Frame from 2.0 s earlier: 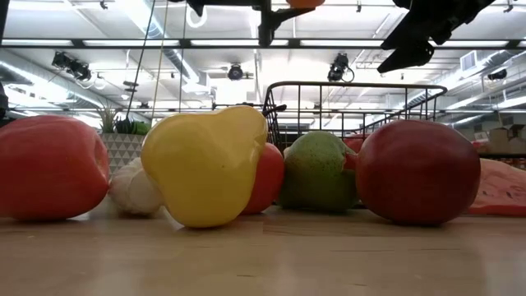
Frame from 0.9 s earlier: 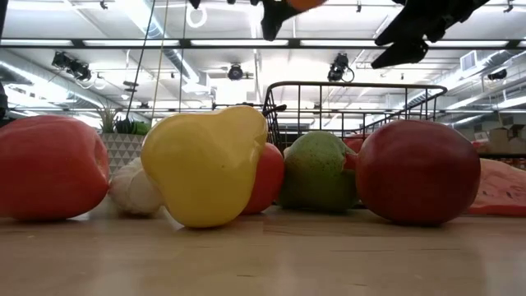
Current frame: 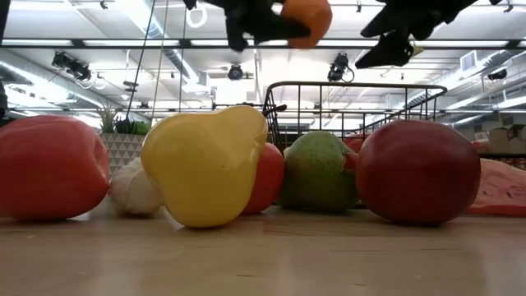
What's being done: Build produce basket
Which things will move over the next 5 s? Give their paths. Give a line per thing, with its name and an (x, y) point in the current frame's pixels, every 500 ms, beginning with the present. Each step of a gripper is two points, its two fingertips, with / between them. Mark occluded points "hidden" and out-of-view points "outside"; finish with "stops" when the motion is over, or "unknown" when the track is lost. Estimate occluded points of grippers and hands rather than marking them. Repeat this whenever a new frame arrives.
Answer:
orange fruit: (306, 21) (306, 24) (308, 25) (313, 19) (316, 15) (316, 21) (319, 26) (333, 33) (347, 43) (350, 38) (350, 22)
robot's left gripper: (326, 10)/(310, 32) (328, 7)/(309, 40) (331, 10)/(315, 42) outside/(320, 35) outside/(320, 34) outside/(320, 35) outside/(321, 33) outside/(323, 29) (314, 39)/(316, 43) (301, 31)/(303, 23) (298, 37)/(304, 24)
robot's right gripper: (363, 37)/(357, 66) (362, 20)/(353, 52) (333, 7)/(328, 39) outside/(322, 34) outside/(308, 32) (308, 1)/(305, 36) (307, 5)/(305, 34) (329, 16)/(327, 35) (339, 47)/(331, 43) (344, 47)/(336, 19) (343, 40)/(337, 2)

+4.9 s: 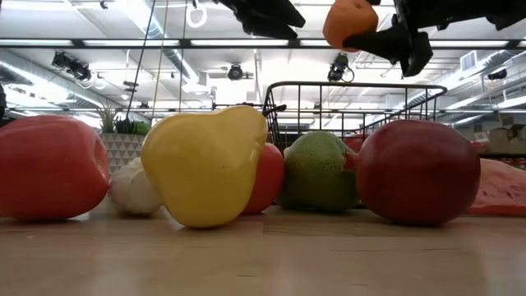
orange fruit: (350, 24) (349, 16) (354, 6) hidden hidden hidden (358, 18) (356, 45) (355, 79) (353, 113) (350, 124)
robot's left gripper: (298, 37)/(304, 24) (297, 38)/(304, 25) (295, 42)/(299, 33) (292, 45)/(297, 37) (292, 46)/(297, 37) (291, 47)/(295, 39) (289, 49)/(293, 41) (286, 51)/(290, 47) (253, 39)/(255, 31) (225, 49)/(227, 40) (219, 43)/(221, 30)
robot's right gripper: (343, 41)/(337, 4) (341, 26)/(336, 1) outside/(337, 24) outside outside outside outside/(346, 6) (338, 69)/(329, 87) (322, 93)/(312, 101) (340, 120)/(337, 119) (345, 138)/(335, 132)

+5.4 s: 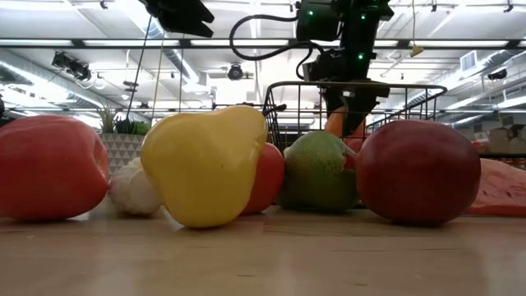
robot's left gripper: (215, 36)/(215, 22) (213, 39)/(214, 24) (211, 42)/(212, 26) (216, 42)/(218, 26) (216, 57)/(205, 30) (213, 43)/(182, 0) (206, 58)/(171, 0) (146, 78)/(95, 20) (87, 69)/outside (77, 119)/outside (90, 143)/outside
robot's right gripper: (345, 137)/(331, 129) (343, 142)/(331, 135) (351, 143)/(337, 132) (379, 92)/(362, 97) (390, 1)/(366, 44) (412, 23)/(386, 73) (396, 18)/(379, 48) outside/(361, 2) outside outside outside

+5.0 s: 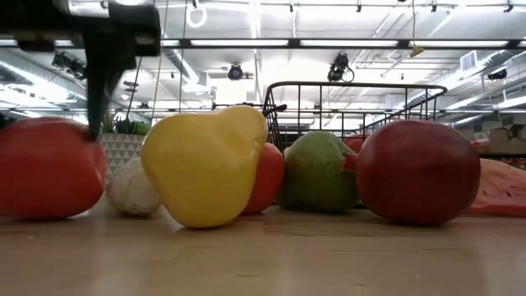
bright red apple: (44, 168) (58, 169) (42, 168) (67, 146) (155, 39) (251, 0) (261, 0) (254, 3) (247, 5) (240, 8) (227, 4)
white garlic bulb: (135, 187) (145, 188) stops
robot's left gripper: (90, 143)/outside (119, 155)/(16, 171) (109, 185)/(6, 200) (122, 159)/(35, 175) (189, 62)/(127, 74) (260, 3)/outside (269, 11)/outside (286, 65)/(275, 62) (275, 72)/(262, 57) (252, 30)/(242, 9) (256, 14)/outside
robot's right gripper: outside outside outside outside outside outside/(356, 3) outside/(377, 9) (392, 2)/(382, 19) outside outside outside/(358, 3)

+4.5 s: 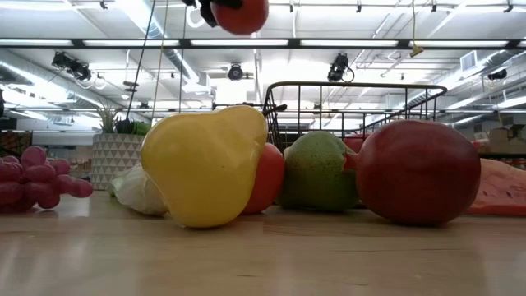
bright red apple: (240, 8) (227, 4) (215, 0) (222, 0) (220, 0) (221, 1) (220, 6) (222, 0) (231, 1) (237, 8) (237, 2)
robot's left gripper: (252, 30)/(242, 9) (256, 14)/outside outside (238, 6)/outside outside (238, 15)/outside (238, 15)/(231, 8) outside/(238, 13) outside/(242, 25) outside/(246, 33) outside/(249, 2)
robot's right gripper: outside outside/(358, 3) outside/(359, 5) outside/(358, 9) (354, 2)/(356, 12) (355, 1)/(355, 12) outside/(355, 12) outside/(354, 11) (355, 2)/(354, 14) (350, 13)/(349, 24) (350, 13)/(349, 24)

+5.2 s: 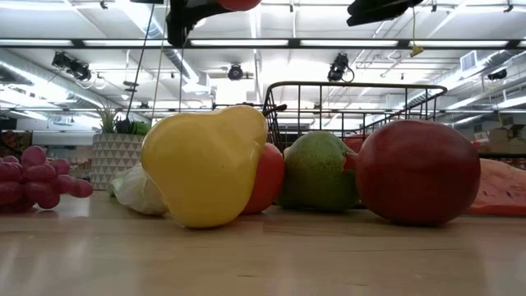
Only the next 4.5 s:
bright red apple: (237, 0) (243, 0) (242, 16) (241, 19) (245, 16) (250, 13) (267, 26) (286, 24) (293, 13) (293, 12)
robot's left gripper: outside/(249, 1) outside/(254, 12) (247, 22)/(256, 39) (236, 30)/(252, 38) (251, 32)/(261, 20) (253, 29)/(265, 14) (272, 47)/(285, 40) (298, 7)/(296, 33) (306, 1)/(295, 38) outside/(295, 37)
robot's right gripper: (350, 13)/(349, 24) (350, 13)/(349, 24) (349, 11)/(348, 23) (350, 11)/(348, 23) (349, 7)/(347, 21) (350, 5)/(346, 20) outside/(336, 8) outside/(326, 18) outside/(317, 14) outside/(306, 24)

